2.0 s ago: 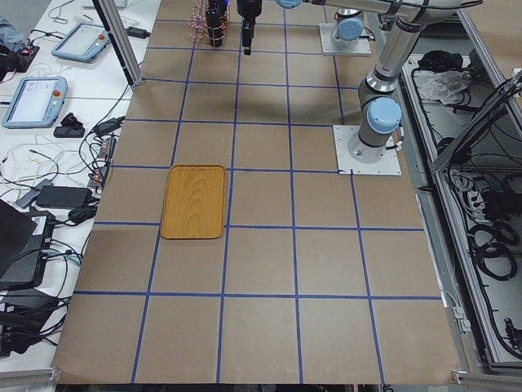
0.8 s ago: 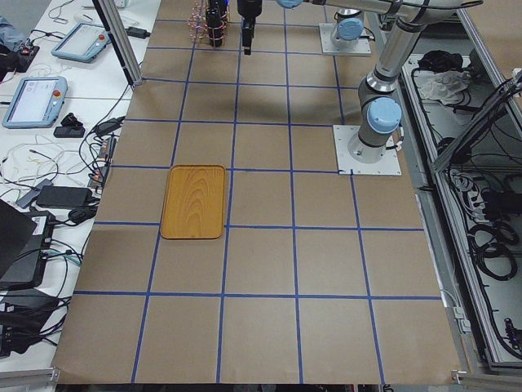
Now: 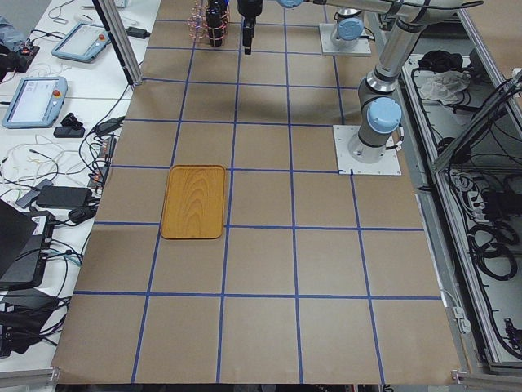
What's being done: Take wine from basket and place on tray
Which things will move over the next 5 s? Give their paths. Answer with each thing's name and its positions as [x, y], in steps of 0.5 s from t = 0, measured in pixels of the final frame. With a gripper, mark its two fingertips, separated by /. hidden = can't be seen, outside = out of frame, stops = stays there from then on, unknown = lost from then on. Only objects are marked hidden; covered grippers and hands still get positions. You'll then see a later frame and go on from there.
dark wine bottle: [214, 18] [214, 18] [214, 18] [214, 18] [214, 18] [214, 18] [214, 18] [216, 17] [221, 12] [227, 7] [232, 10]

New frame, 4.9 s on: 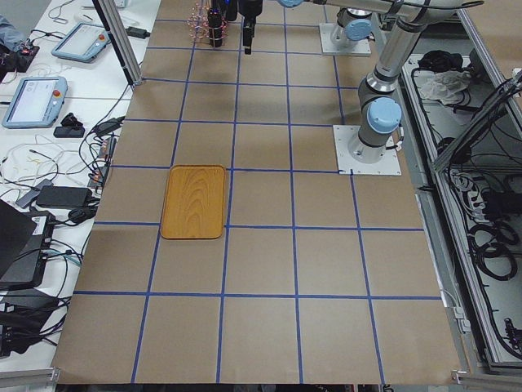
dark wine bottle: [231, 3] [237, 34] [245, 55] [252, 73] [256, 85] stops
robot's left gripper: [248, 54]/[251, 38] [249, 53]/[252, 37] [248, 57]/[251, 41] [247, 58]/[251, 42] [247, 61]/[251, 44] [249, 64]/[253, 47] [249, 64]/[253, 47] [252, 66]/[255, 49] [254, 61]/[253, 45] [262, 63]/[260, 48] [258, 67]/[257, 53]
robot's right gripper: outside [242, 11]/[242, 6] [250, 37]/[250, 33] [256, 58]/[257, 53] [261, 67]/[262, 63] [262, 69]/[263, 64] [259, 61]/[261, 50] [243, 27]/[249, 16] outside outside outside

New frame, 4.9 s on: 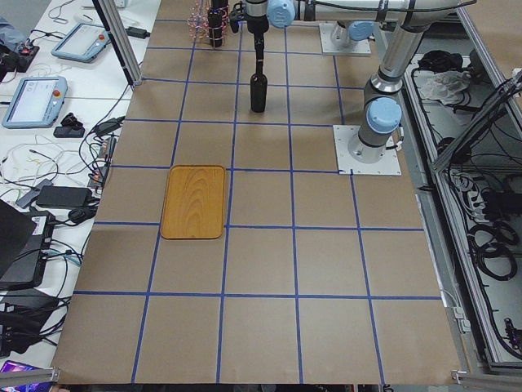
dark wine bottle: [258, 89] [258, 89] [258, 89] [258, 89] [258, 89] [258, 89] [256, 88] [254, 86] [252, 85] [243, 94] [229, 109]
robot's left gripper: [259, 66]/[259, 52] [257, 70]/[257, 56] [258, 73]/[257, 59] [258, 74]/[257, 61] [257, 74]/[257, 63] [258, 74]/[258, 64] [260, 73]/[260, 63] [262, 71]/[261, 66] [260, 67]/[259, 61] [244, 64]/[244, 58] [230, 93]/[231, 86]

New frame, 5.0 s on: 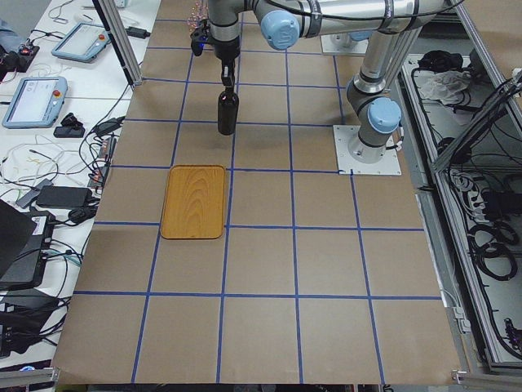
dark wine bottle: [228, 110] [202, 148] [193, 166] [190, 176] stops
robot's left gripper: [228, 96]/[230, 89] [203, 133]/[205, 125] [189, 153]/[191, 146] [188, 162]/[190, 154] [190, 163]/[192, 156] [190, 165]/[192, 154] [190, 156]/[195, 138] [202, 111]/[206, 92] [226, 63]/[227, 46] [239, 49]/[241, 33] [241, 47]/[243, 31]

